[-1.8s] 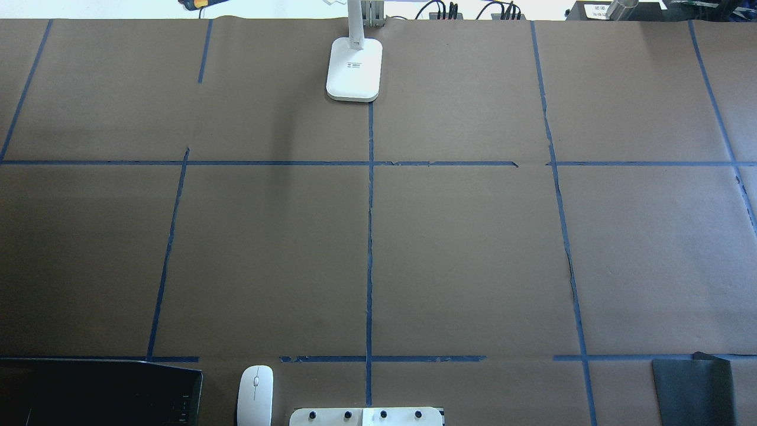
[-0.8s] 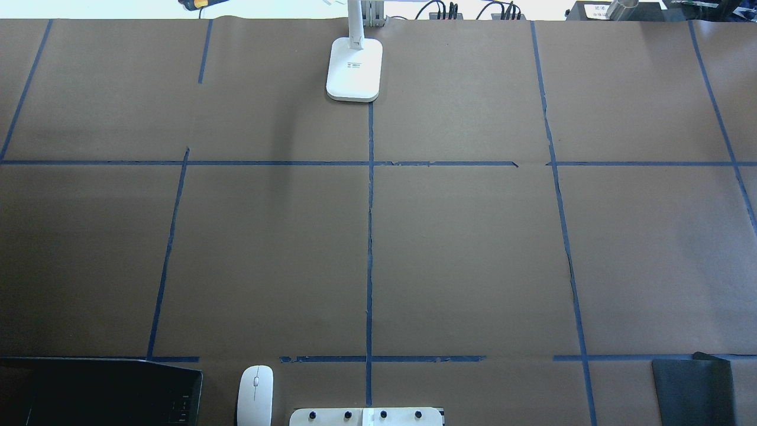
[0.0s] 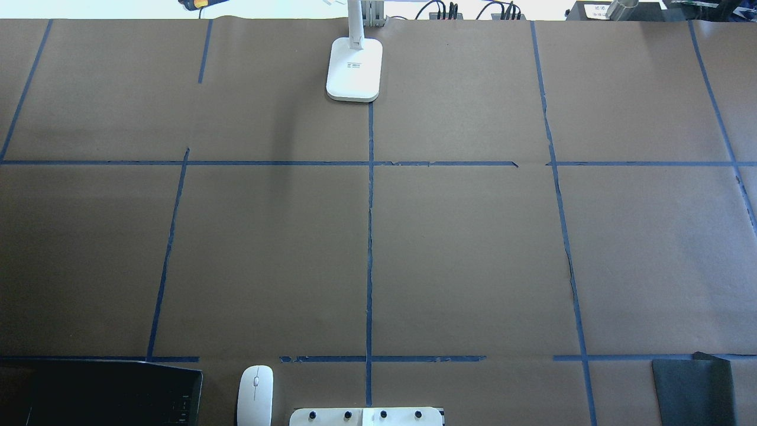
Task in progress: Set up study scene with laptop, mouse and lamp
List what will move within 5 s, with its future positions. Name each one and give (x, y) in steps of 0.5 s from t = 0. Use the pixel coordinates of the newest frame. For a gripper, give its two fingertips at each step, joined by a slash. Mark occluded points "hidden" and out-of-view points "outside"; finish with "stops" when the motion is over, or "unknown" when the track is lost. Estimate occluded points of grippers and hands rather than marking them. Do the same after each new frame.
open grey laptop: (102, 400) (102, 400) (102, 400) (102, 400) (102, 398) (102, 388) (99, 369) (118, 321) (157, 250) (205, 182) (255, 148)
robot's left gripper: outside (17, 234)/(17, 285) (34, 301)/(16, 363) (49, 335)/(25, 398) (63, 348)/(51, 382) (61, 351)/(59, 355) (53, 317)/(52, 321) (69, 255)/(68, 258) (117, 180)/(116, 183) (191, 109)/(191, 112) (260, 80)/(260, 83)

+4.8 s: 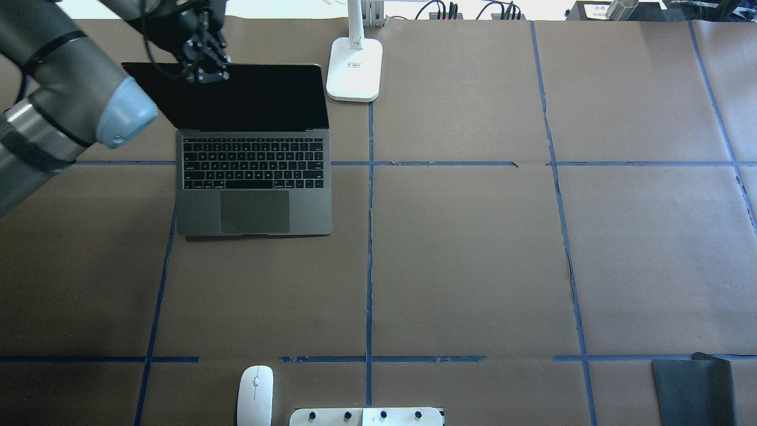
open grey laptop: (242, 148) (279, 147) stops
robot's left gripper: (239, 82)/(239, 85) (282, 84)/(282, 87) (282, 80)/(283, 91) (251, 50)/(255, 87) (161, 88)/(170, 128) (57, 168)/(86, 195) outside/(41, 228) outside/(41, 224) outside/(42, 220) stops
robot's right gripper: outside outside outside outside outside outside outside (734, 298)/outside (708, 331)/(753, 335) (700, 353)/(744, 356) (703, 364)/(742, 366)

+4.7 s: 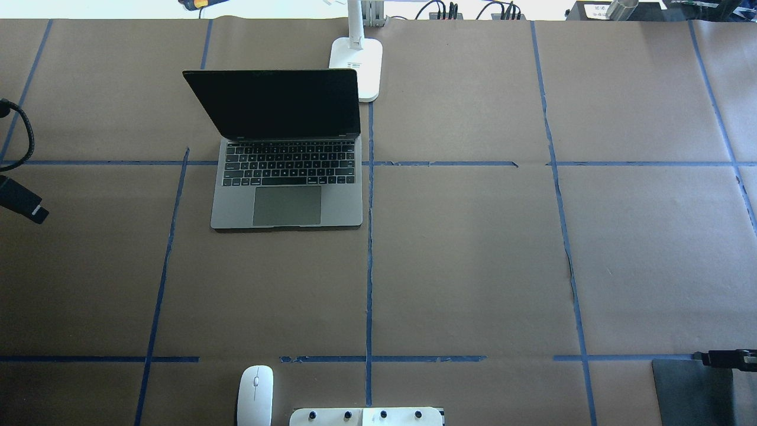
dark mouse pad: (694, 395) (691, 398) (687, 401) (652, 389) (607, 368) (523, 290) (452, 217) (419, 185) (401, 170) stops
robot's left gripper: outside/(42, 218) outside/(42, 218) outside/(41, 218) outside/(40, 219) outside/(40, 219) outside/(40, 219) outside/(41, 219) outside/(44, 216) outside/(46, 216) (12, 199)/(57, 215) (50, 207)/(95, 225)
robot's right gripper: (701, 358)/(745, 360) (702, 366)/(735, 368) (700, 369)/(708, 369) (679, 363)/(680, 363) (624, 324)/(625, 324) (544, 252)/(545, 253) (470, 179)/(471, 179) (438, 142)/(439, 142) (420, 135)/(427, 139) (435, 137)/(474, 147) (533, 145)/(580, 143)

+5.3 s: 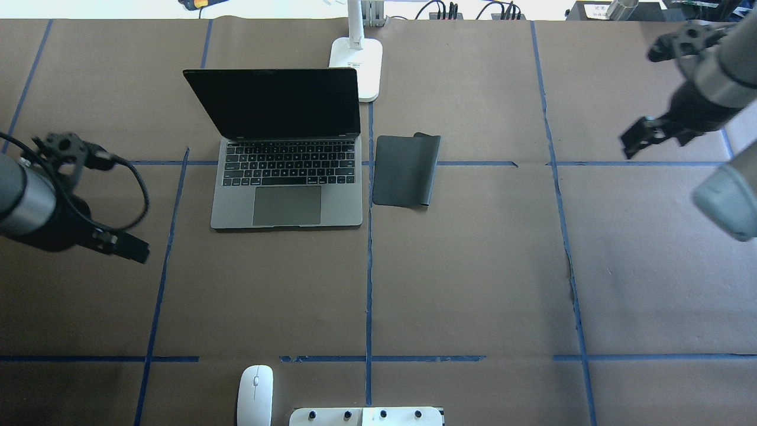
white computer mouse: (255, 398) (255, 398) (255, 398) (255, 398) (255, 398) (256, 397) (258, 396) (276, 361) (322, 309) (362, 252) (392, 196)
robot's left gripper: (95, 243)/(145, 257) (153, 318)/(206, 327) (191, 383)/(244, 388) (220, 401)/(271, 404) (228, 403)/(278, 406) (232, 404)/(278, 406) (242, 403)/(275, 405) (258, 372)/(290, 375) (302, 317)/(335, 317) (360, 244)/(391, 244) (398, 183)/(427, 182)
robot's right gripper: (625, 157)/(674, 145) outside outside outside stops

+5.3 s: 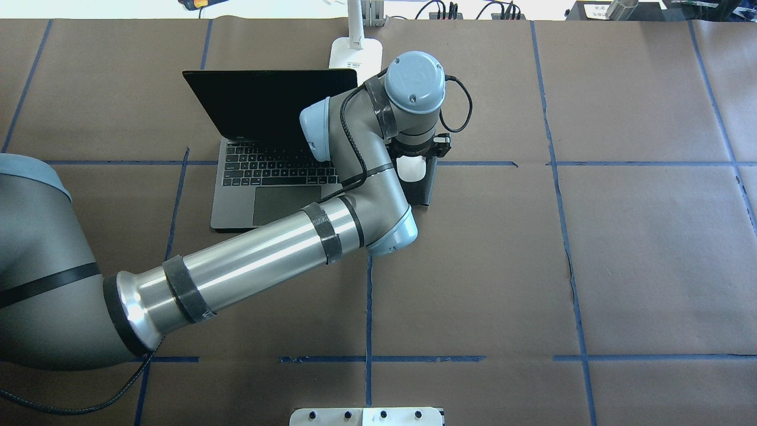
robot's left gripper: (397, 161)/(425, 161) (393, 156)/(426, 156) (392, 152)/(434, 152) (362, 168)/(405, 167) (296, 193)/(342, 196) (187, 184)/(233, 200) (32, 160)/(75, 185) outside outside outside outside

